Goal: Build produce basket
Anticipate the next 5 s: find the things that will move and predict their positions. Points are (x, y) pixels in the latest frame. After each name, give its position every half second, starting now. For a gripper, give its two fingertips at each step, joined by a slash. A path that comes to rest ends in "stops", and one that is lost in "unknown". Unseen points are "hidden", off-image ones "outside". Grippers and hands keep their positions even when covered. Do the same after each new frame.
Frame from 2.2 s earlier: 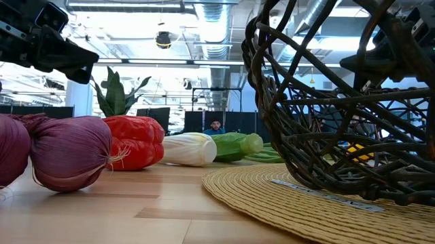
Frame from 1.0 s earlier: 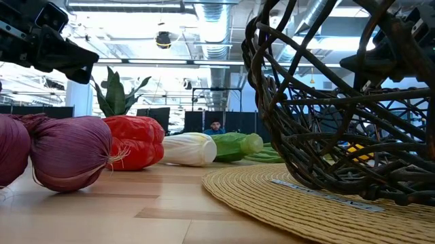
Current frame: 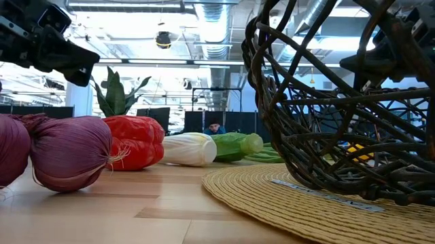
bunch of red onions: (48, 152) (48, 152) (48, 152) (48, 152) (48, 152) (45, 153) (43, 155) (45, 155) (44, 154) (43, 154) (20, 149)
robot's left gripper: (97, 61)/(97, 61) (106, 63)/(106, 62) (111, 19)/(100, 2) (91, 58)/(88, 48) (37, 127)/(40, 117) (37, 112)/(37, 100) (27, 97)/(25, 83) (9, 135)/(7, 125) outside outside outside
robot's right gripper: (341, 74)/(339, 76) (340, 71)/(338, 73) (340, 49)/(336, 56) (341, 46)/(335, 58) (346, 41)/(339, 54) (349, 39)/(340, 52) (349, 39)/(341, 52) (351, 38)/(342, 51) (351, 38)/(342, 52) (350, 42)/(342, 55) (350, 42)/(342, 55)

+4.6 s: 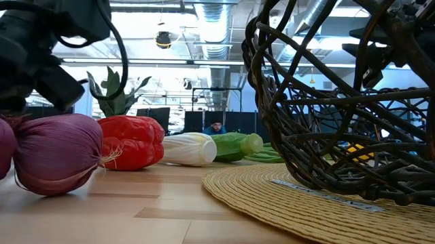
bunch of red onions: (43, 154) (14, 148) (53, 107) hidden hidden hidden (401, 7) (409, 42) (405, 98) stops
robot's left gripper: outside outside (116, 30)/(116, 30) outside outside outside outside outside outside outside outside
robot's right gripper: (350, 42)/(342, 55) (350, 42)/(342, 55) (349, 43)/(342, 54) (352, 31)/(344, 42) (359, 3)/(352, 15) (362, 4)/(355, 16) (362, 6)/(355, 18) (361, 14)/(355, 26) stops

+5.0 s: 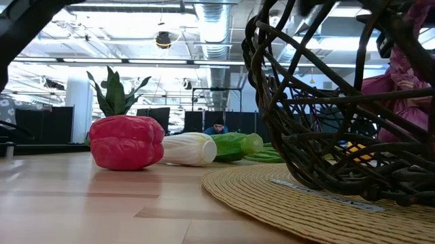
white and green celery: (175, 148) (175, 148) (175, 148) (175, 148) (175, 149) (173, 149) (168, 148) (165, 121) (178, 56) (185, 17) hidden
robot's left gripper: outside (212, 54)/(212, 50) (157, 87)/(148, 85) (145, 106)/(141, 105) (151, 122)/(144, 123) (149, 134)/(132, 137) (148, 159)/(130, 165) (147, 144)/(146, 145) (186, 76)/(185, 76) outside outside
robot's right gripper: (362, 15)/(356, 27) (364, 13)/(357, 25) (374, 4)/(365, 18) (371, 6)/(363, 20) (371, 6)/(363, 20) (372, 6)/(363, 20) (372, 6)/(363, 20) (371, 6)/(363, 20) (371, 7)/(364, 17) outside/(334, 4) outside

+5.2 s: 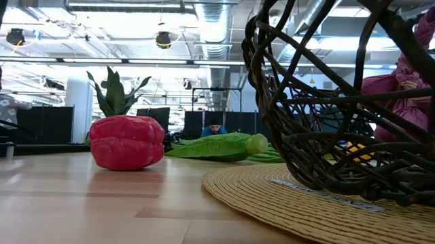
white and green celery: hidden hidden hidden hidden hidden (291, 8) (294, 5) (323, 17) (332, 41) (331, 48) (326, 45)

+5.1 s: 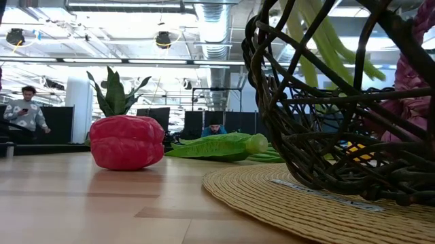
white and green celery: (325, 45) (339, 63) (375, 69) (346, 57) (316, 44) hidden hidden hidden hidden hidden hidden
dark wicker basket: (353, 105) (357, 102) (375, 89) (381, 94) (387, 98) stops
round woven placemat: (330, 201) (331, 201) (340, 199) (334, 203) (328, 207) stops
robot's right gripper: (294, 7)/(293, 5) (325, 76)/(322, 74) (391, 107)/(386, 105) (343, 90)/(340, 87) (297, 4)/(296, 2) outside outside outside outside outside outside

